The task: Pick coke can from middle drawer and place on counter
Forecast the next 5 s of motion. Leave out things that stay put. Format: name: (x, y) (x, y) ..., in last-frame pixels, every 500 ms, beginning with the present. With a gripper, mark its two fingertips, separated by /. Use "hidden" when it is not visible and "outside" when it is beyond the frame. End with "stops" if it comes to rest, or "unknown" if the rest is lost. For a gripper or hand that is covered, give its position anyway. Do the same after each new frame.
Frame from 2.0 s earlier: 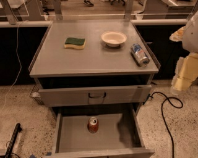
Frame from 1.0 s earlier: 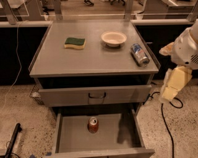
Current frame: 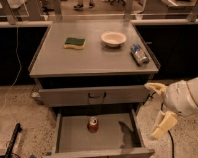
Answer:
robot gripper with yellow fingers: (151, 138)/(145, 85) (144, 142)/(141, 92) (135, 143)/(137, 96) (127, 145)/(131, 100) (120, 144)/(127, 105) (113, 143)/(121, 107) (107, 140)/(114, 107) (105, 140)/(113, 106) (101, 142)/(110, 110) (98, 145)/(108, 115) (97, 142)/(108, 115)

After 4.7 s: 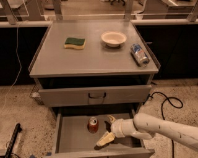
red coke can: (93, 125) (93, 125) (93, 125) (93, 125) (93, 125) (92, 126) (92, 126) (92, 126) (94, 124) (98, 123) (102, 123)
robot gripper with yellow fingers: (98, 145)/(108, 116) (97, 141)/(109, 114) (93, 140)/(105, 114) (88, 141)/(99, 115) (86, 137)/(94, 117) (86, 133)/(90, 119) (86, 131)/(90, 119) (87, 131)/(90, 119) (88, 130)/(92, 118) (92, 129)/(96, 116) (96, 130)/(101, 114)

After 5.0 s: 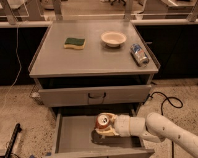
red coke can: (102, 123) (106, 110) (105, 97) (103, 85) (97, 69) (96, 56) (93, 49) (92, 47) (94, 48) stops
robot gripper with yellow fingers: (96, 130)/(101, 114) (99, 118)/(104, 100) (99, 107)/(103, 86) (97, 95)/(100, 74) (91, 79)/(94, 59) (88, 64)/(94, 48) (85, 55)/(92, 42) (84, 53)/(91, 40) (86, 56)/(92, 42) stops

